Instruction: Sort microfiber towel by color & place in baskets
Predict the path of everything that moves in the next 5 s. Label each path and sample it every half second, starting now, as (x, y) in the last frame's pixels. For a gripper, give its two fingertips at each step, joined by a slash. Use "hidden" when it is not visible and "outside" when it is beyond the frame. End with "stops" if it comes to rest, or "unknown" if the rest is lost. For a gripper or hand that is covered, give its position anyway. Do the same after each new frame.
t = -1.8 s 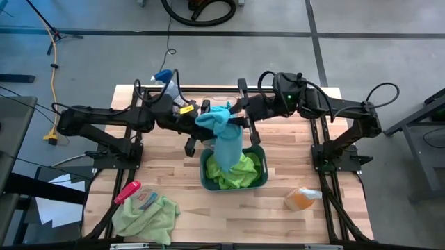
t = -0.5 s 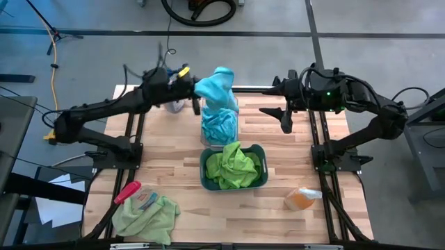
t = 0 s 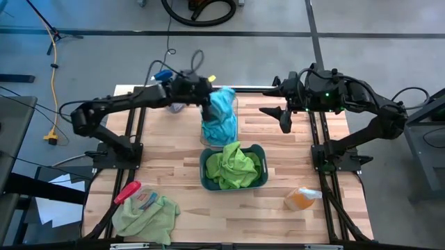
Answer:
blue microfiber towel: (220, 105) (220, 118) (221, 122) (218, 124) (218, 124) (220, 123) (221, 121) (221, 121) (221, 121) (217, 121) (217, 125)
robot's left gripper: (221, 99)/(221, 99) (217, 112)/(217, 112) (221, 118)/(221, 118) (214, 123)/(214, 123) (215, 120)/(216, 125) (214, 111)/(216, 119) (209, 102)/(212, 111) (213, 113)/(214, 122) (202, 112)/(204, 121) stops
robot's right gripper: (260, 109)/(263, 95) (260, 109)/(263, 95) (259, 109)/(263, 95) (260, 109)/(263, 95) (259, 109)/(263, 95) (260, 110)/(263, 95) (263, 110)/(268, 96) (255, 119)/(260, 112) (246, 118)/(246, 118) (225, 112)/(225, 112) (217, 127)/(217, 127)

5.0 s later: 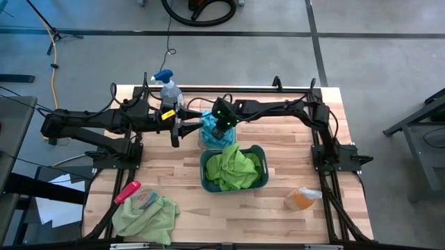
pale green microfiber towel: (146, 219) (146, 219) (146, 219) (146, 219) (146, 219) (146, 219) (146, 219) (146, 219) (146, 219) (145, 219) (160, 208)
robot's left gripper: (202, 114)/(203, 123) (198, 112)/(199, 121) (189, 106)/(190, 115) (191, 109)/(191, 118) (198, 110)/(199, 120) (204, 136)/(206, 145) (177, 174)/(178, 185) (165, 200)/(166, 211) (157, 205)/(159, 216) (160, 209)/(163, 218) (166, 215)/(166, 215)
robot's right gripper: (217, 127)/(217, 127) (215, 122)/(215, 122) (216, 106)/(216, 106) (253, 117)/(253, 117) (264, 119)/(264, 119) (260, 121)/(260, 121) stops

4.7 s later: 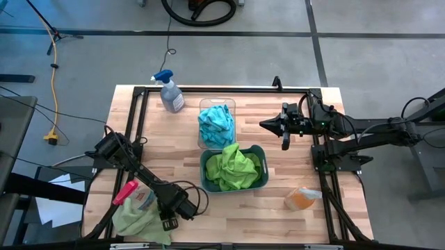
pale green microfiber towel: (145, 219) (170, 200) (194, 182) (210, 172) (220, 168) (229, 165) (232, 165) (231, 169) (229, 172) stops
robot's left gripper: (161, 211)/(163, 216) (170, 214)/(170, 214) (189, 186)/(189, 186) (223, 148)/(223, 148) (242, 149)/(242, 149) (237, 153)/(237, 153) (234, 152)/(234, 152) (238, 176)/(238, 176) (227, 174)/(227, 174) (219, 175)/(219, 175) (216, 170)/(216, 170)

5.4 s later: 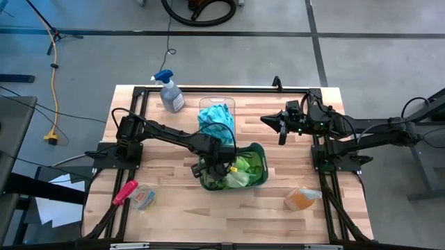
robot's left gripper: (217, 170)/(216, 171) (228, 168)/(222, 171) (221, 157)/(214, 162) (212, 149)/(207, 156) (205, 143)/(203, 149) (193, 125)/(193, 125) (186, 133)/(186, 133) (180, 136)/(180, 136) (176, 135)/(176, 135) (178, 139)/(178, 139) (177, 140)/(177, 140)
robot's right gripper: (260, 119)/(260, 119) (260, 118)/(260, 118) (260, 119)/(260, 119) (260, 118)/(260, 118) (248, 132)/(248, 132) (249, 125)/(249, 125) (250, 119)/(250, 119) (252, 127)/(252, 127) (261, 126)/(261, 126) stops

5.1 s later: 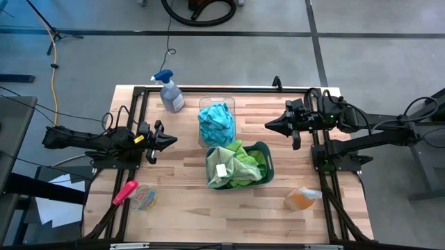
robot's right gripper: (265, 126)/(265, 126) (269, 131)/(269, 131) (285, 126)/(285, 126) (297, 126)/(297, 126) (297, 134)/(297, 134) (289, 141)/(289, 141) (282, 146)/(282, 146) stops

